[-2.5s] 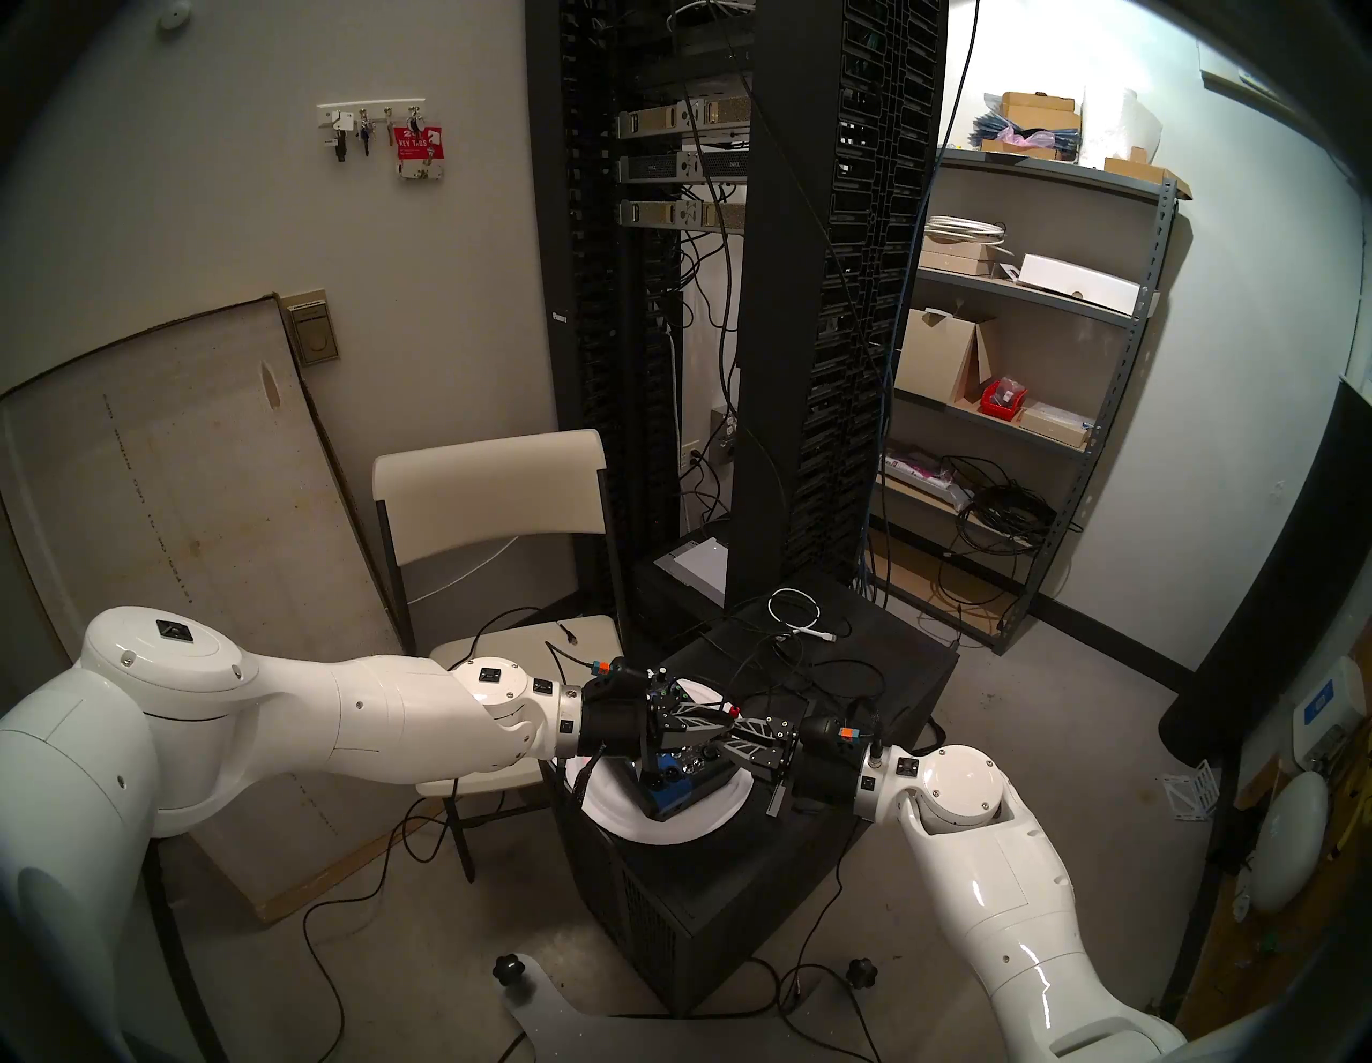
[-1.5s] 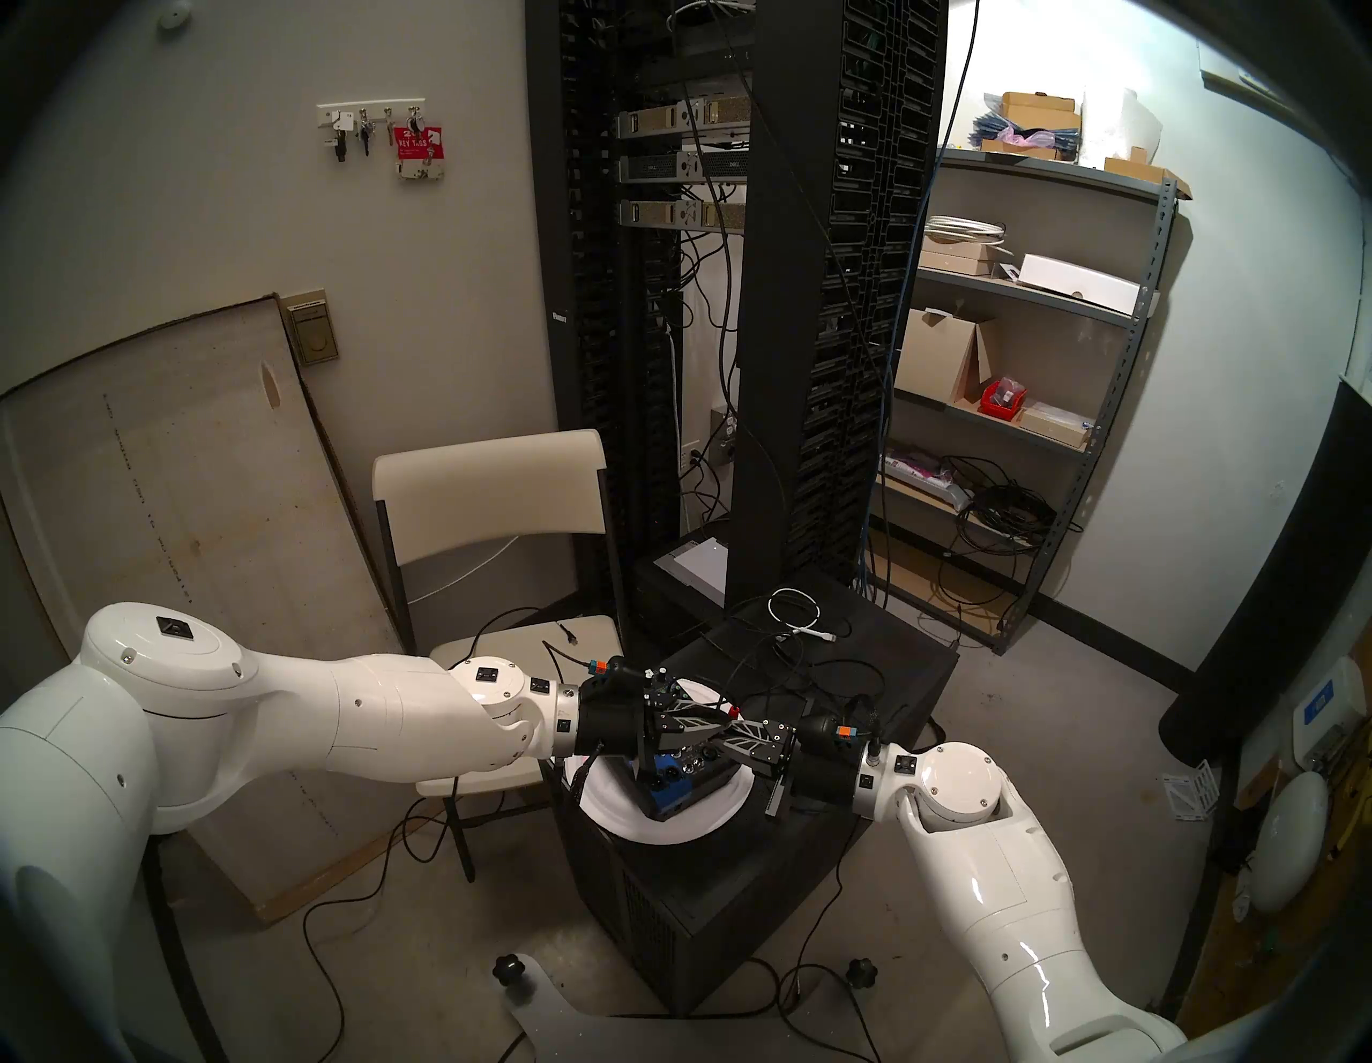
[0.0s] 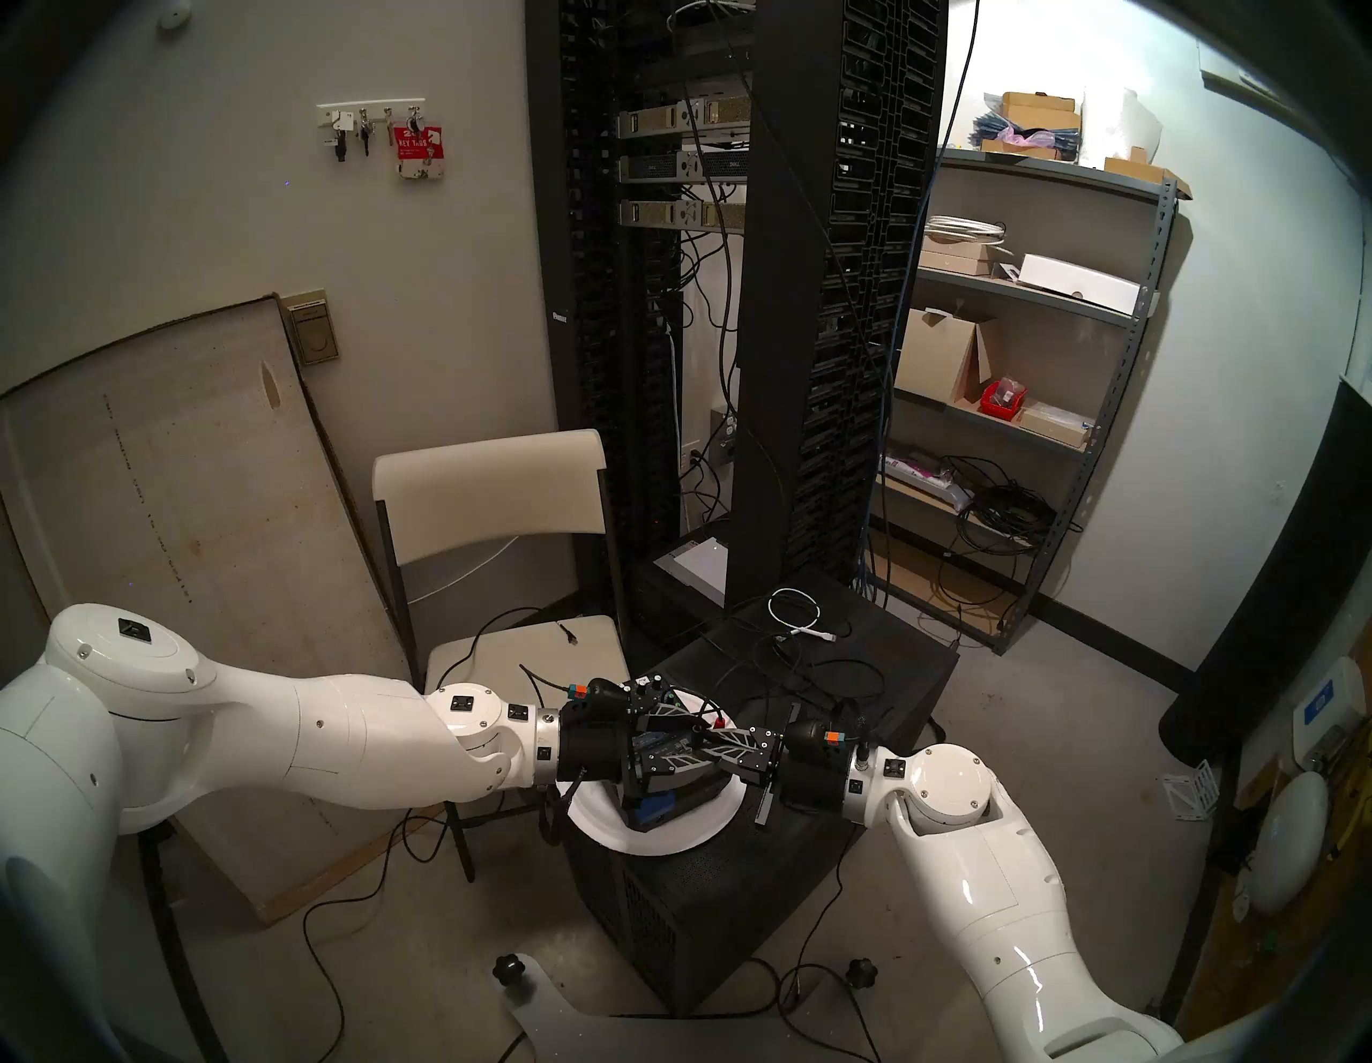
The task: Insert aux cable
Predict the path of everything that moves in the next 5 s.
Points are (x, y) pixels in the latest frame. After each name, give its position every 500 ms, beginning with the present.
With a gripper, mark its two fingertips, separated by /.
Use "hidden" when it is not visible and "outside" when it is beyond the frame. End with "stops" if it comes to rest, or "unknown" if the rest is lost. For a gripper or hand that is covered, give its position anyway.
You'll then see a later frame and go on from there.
robot's left gripper: (705, 723)/(716, 756) (699, 703)/(713, 741) (706, 708)/(713, 727) (709, 714)/(709, 715) (711, 721)/(711, 723) (712, 725)/(712, 727) (711, 722)/(711, 724) (715, 732)/(716, 734) stops
robot's right gripper: (698, 738)/(697, 740) (697, 737)/(696, 739) (697, 737)/(696, 739) (697, 736)/(696, 739) (698, 737)/(697, 740) (700, 739)/(699, 742) (702, 738)/(701, 741) (705, 746)/(704, 748) (705, 755)/(703, 757) (716, 767)/(715, 769) (718, 761)/(717, 763)

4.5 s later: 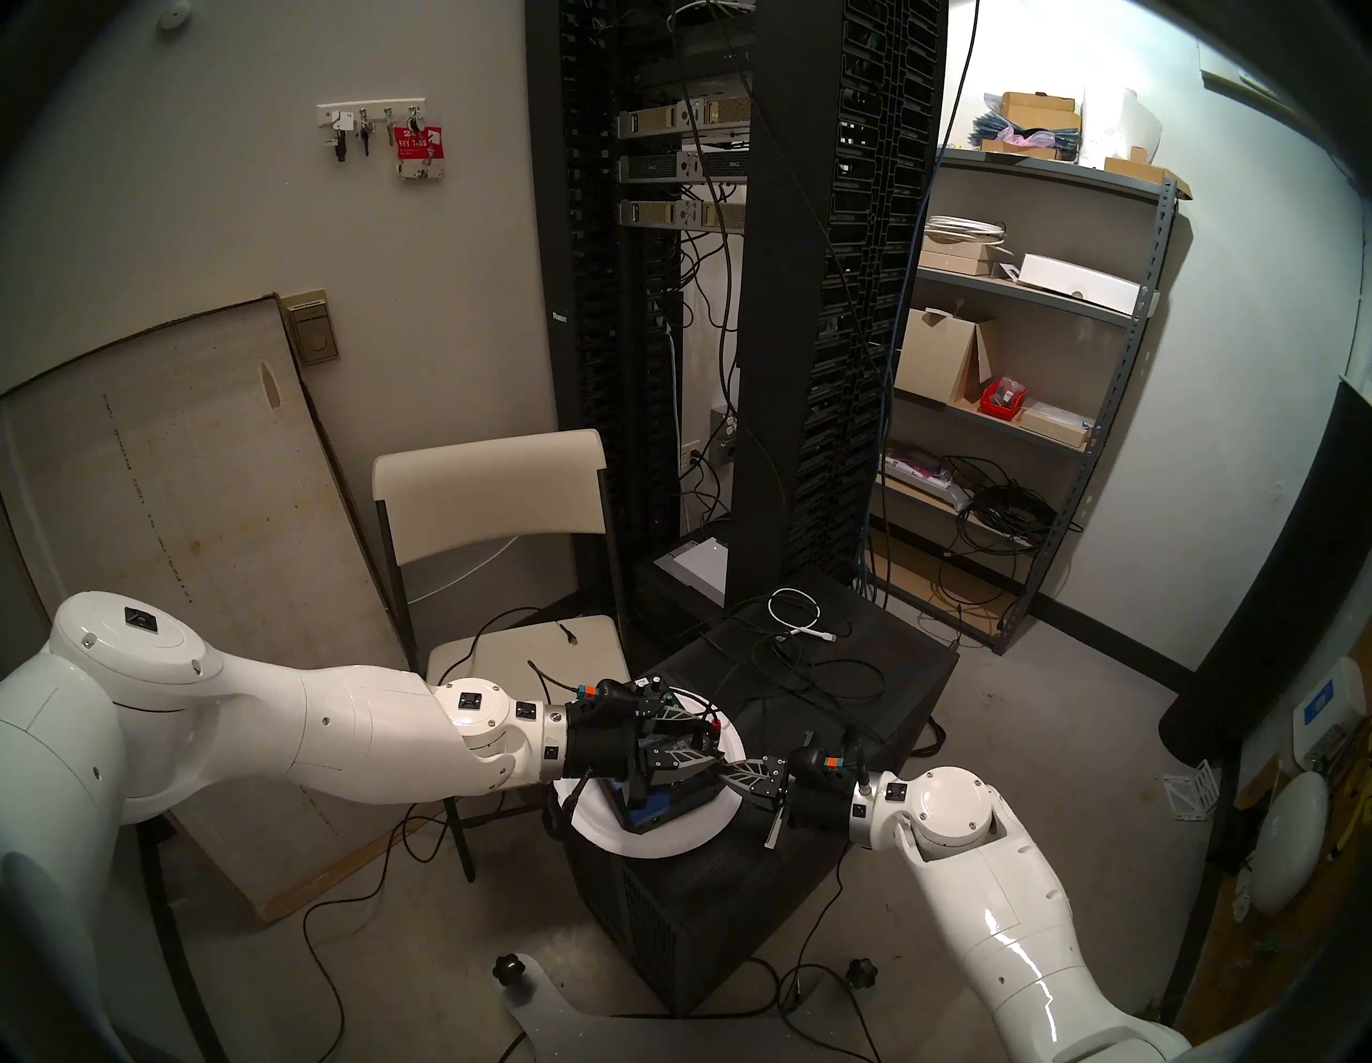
robot's left gripper: (712, 731)/(717, 747) (713, 711)/(722, 739) (720, 711)/(721, 713) (722, 703)/(723, 705) (729, 696)/(730, 698) (740, 696)/(742, 703) (724, 690)/(737, 725) (702, 677)/(721, 729) (657, 635)/(682, 683) (629, 610)/(656, 656) (626, 609)/(653, 654)
robot's right gripper: (716, 766)/(715, 769) (719, 761)/(718, 763) (732, 752)/(731, 754) (736, 749)/(735, 751) (738, 747)/(737, 749) (739, 747)/(738, 748) (741, 746)/(740, 748) (752, 741)/(751, 742) (784, 721)/(783, 723) (800, 713)/(799, 715) (799, 709)/(798, 711)

